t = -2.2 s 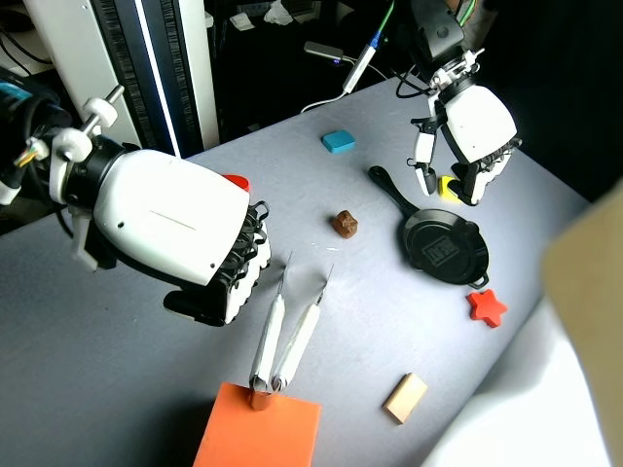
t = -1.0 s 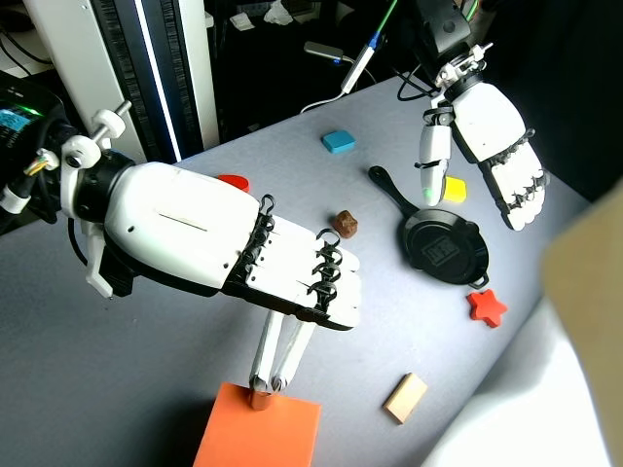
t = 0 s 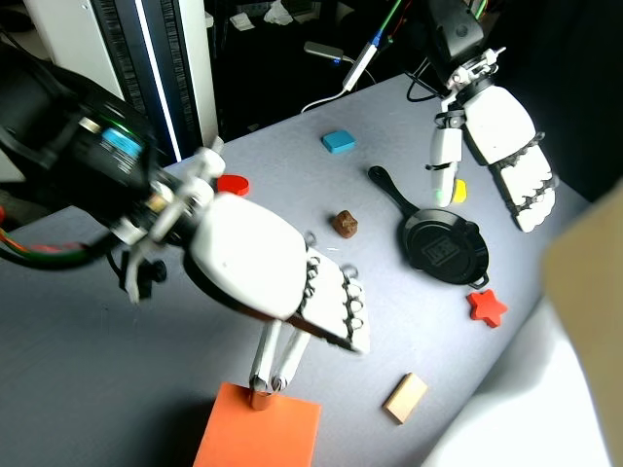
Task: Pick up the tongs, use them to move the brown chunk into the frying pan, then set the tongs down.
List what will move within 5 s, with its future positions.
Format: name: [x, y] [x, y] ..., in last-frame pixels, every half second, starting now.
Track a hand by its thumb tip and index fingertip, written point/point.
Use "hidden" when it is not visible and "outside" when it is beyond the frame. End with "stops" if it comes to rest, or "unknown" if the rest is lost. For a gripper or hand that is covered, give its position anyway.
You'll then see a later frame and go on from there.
white-handled metal tongs: [286, 336] [286, 336] [286, 336] [286, 336] [286, 336] [286, 335] [285, 334] [283, 332] [280, 329] [286, 311] [297, 289]
left robot hand: [272, 284]/[358, 298] [269, 316]/[353, 338] [266, 324]/[347, 351] [265, 321]/[342, 344] [267, 319]/[344, 340] [267, 321]/[337, 342] [267, 321]/[328, 342] [267, 320]/[320, 337] [267, 319]/[311, 333] [273, 304]/[315, 316] [283, 284]/[325, 299]

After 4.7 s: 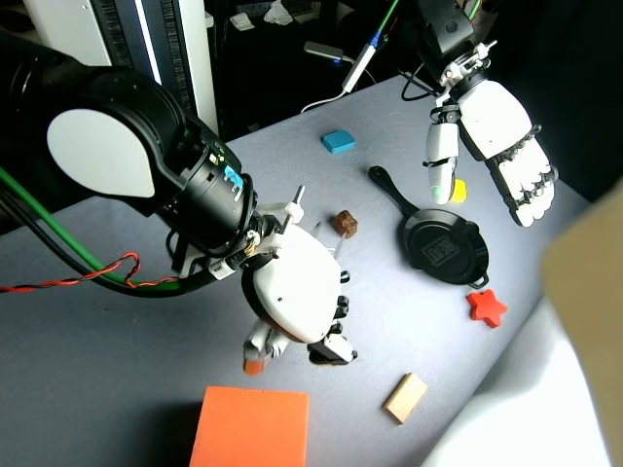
white-handled metal tongs: [291, 300] [301, 281] [310, 270] [313, 250] [312, 252] [311, 250] [306, 253] stops
left robot hand: [277, 294]/[320, 306] [286, 277]/[328, 295] [295, 266]/[334, 282] [299, 246]/[333, 263] [296, 248]/[329, 267] [295, 246]/[329, 263] [291, 248]/[324, 264] [293, 248]/[325, 263] [291, 250]/[317, 264] stops
right robot hand: [441, 202]/[524, 226] [442, 202]/[523, 225] [437, 203]/[515, 227] [442, 200]/[521, 220] [440, 199]/[519, 219] [440, 199]/[520, 218] [441, 198]/[521, 217] [444, 198]/[523, 216] [445, 198]/[523, 216] [445, 198]/[523, 216] [455, 194]/[530, 208]

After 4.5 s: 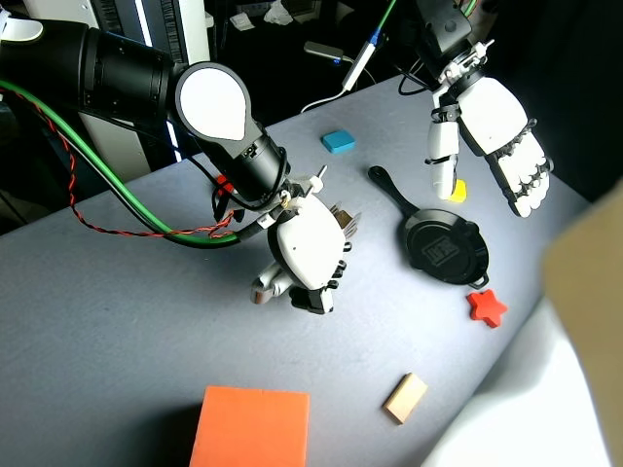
white-handled metal tongs: [305, 254] [307, 255] [308, 255] [313, 255] [331, 253] [367, 259] [394, 272] [421, 277] [429, 278] [426, 278] [424, 275]
left robot hand: [292, 248]/[316, 262] [294, 249]/[319, 263] [296, 250]/[322, 264] [301, 249]/[327, 264] [318, 248]/[345, 265] [354, 254]/[380, 272] [381, 266]/[406, 283] [408, 272]/[434, 288] [416, 272]/[441, 289] [414, 272]/[440, 290] [411, 270]/[443, 291]
right robot hand: [445, 198]/[523, 216] [455, 194]/[530, 208] [465, 190]/[538, 201] [468, 187]/[539, 197] [464, 186]/[532, 196] stops

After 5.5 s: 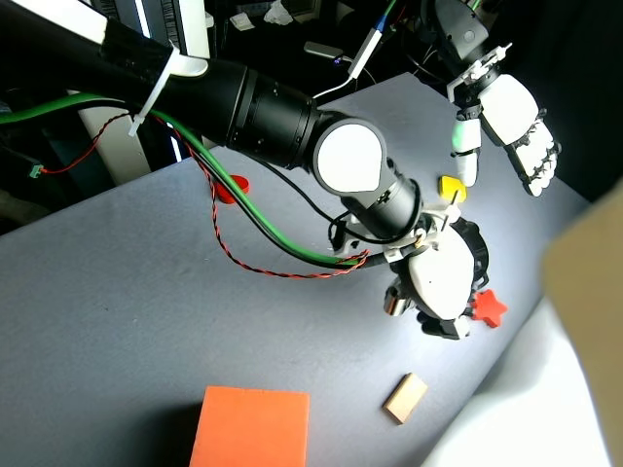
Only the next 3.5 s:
white-handled metal tongs: [429, 272] [406, 263] [349, 261] [316, 263] [310, 271] [311, 279] stops
left robot hand: [416, 269]/[450, 289] [393, 258]/[429, 279] [336, 253]/[374, 271] [303, 254]/[341, 270] [296, 258]/[344, 273] [295, 262]/[359, 277] [275, 267]/[313, 280] [248, 254]/[268, 269]
right robot hand: [468, 186]/[534, 196] [460, 194]/[532, 206] [449, 197]/[522, 213] [436, 198]/[507, 217] [429, 198]/[500, 218] [429, 198]/[500, 219] [408, 204]/[455, 225] [394, 203]/[417, 210]

